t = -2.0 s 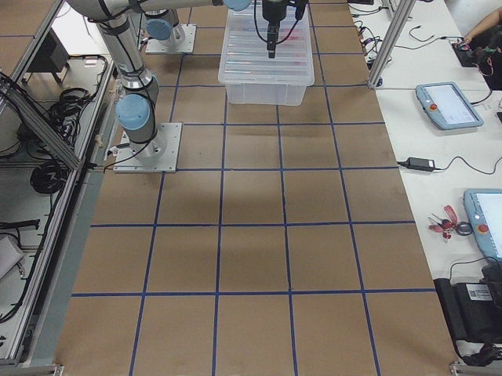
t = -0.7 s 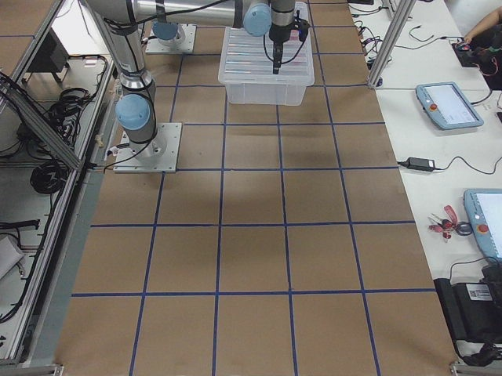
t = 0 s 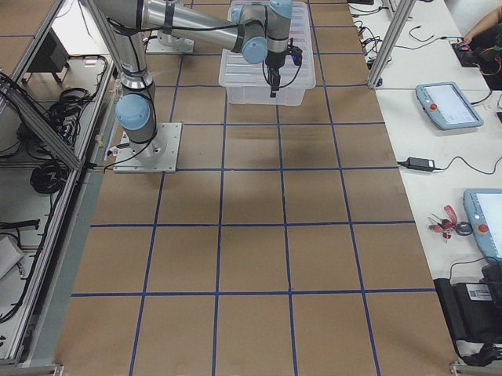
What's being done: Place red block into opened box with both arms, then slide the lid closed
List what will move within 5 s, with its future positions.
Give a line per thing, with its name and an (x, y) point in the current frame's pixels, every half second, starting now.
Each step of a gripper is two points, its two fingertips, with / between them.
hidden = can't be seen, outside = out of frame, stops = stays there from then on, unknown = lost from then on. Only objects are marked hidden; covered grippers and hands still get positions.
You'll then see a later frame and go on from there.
clear plastic box lid: (267, 47) (268, 50) (268, 55) (268, 59) (268, 63) (268, 67) stops
robot's left gripper: outside outside outside outside/(266, 4) (268, 6)/(267, 11) (268, 10)/(267, 15) (267, 12)/(267, 14) outside/(272, 1) outside outside (268, 5)/(267, 8)
robot's right gripper: (270, 84)/(273, 97) (272, 89)/(274, 101) (274, 93)/(275, 106) (275, 97)/(276, 111) (276, 103)/(277, 117) (273, 110)/(276, 125) (274, 110)/(277, 125) (278, 85)/(281, 102) (281, 46)/(282, 64) (279, 36)/(282, 53) (277, 37)/(279, 53)

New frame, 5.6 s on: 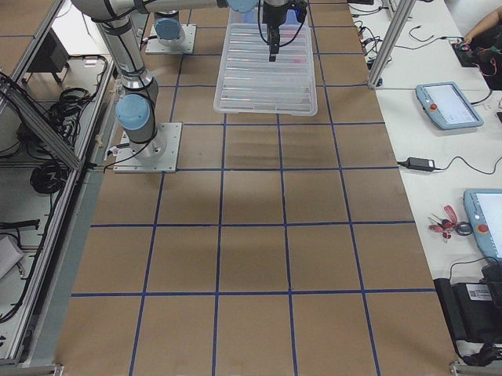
robot's left gripper: (265, 20)/(264, 23) (263, 27)/(262, 30) (262, 30)/(262, 33) (262, 32)/(262, 35) (263, 28)/(262, 35) (265, 20)/(264, 28) (265, 2)/(264, 10) outside outside outside outside
robot's right gripper: (270, 46)/(272, 61) (270, 47)/(271, 62) (269, 47)/(271, 62) (270, 46)/(272, 61) (270, 46)/(272, 61) (272, 47)/(273, 62) (278, 66)/(280, 83) (270, 100)/(271, 118) (266, 121)/(265, 140) (268, 115)/(266, 133) (269, 109)/(267, 126)

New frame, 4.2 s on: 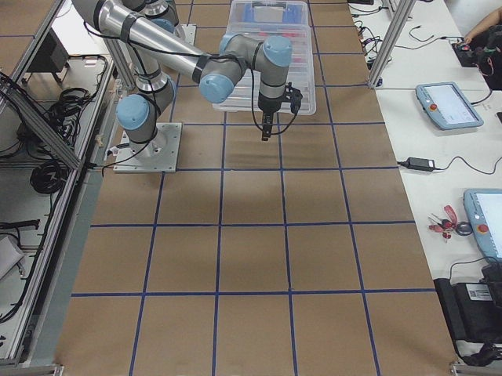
clear plastic box lid: (267, 70) (267, 70) (267, 70) (267, 70) (267, 70) (267, 61) (267, 52) (267, 45) stops
robot's right gripper: (266, 121)/(265, 140) (268, 111)/(267, 128) (269, 109)/(268, 126) (271, 113)/(272, 130) (270, 116)/(271, 133) (271, 107)/(273, 124) (273, 95)/(275, 112) (273, 87)/(275, 102) (274, 85)/(276, 100) (278, 75)/(280, 90) (271, 47)/(273, 63)

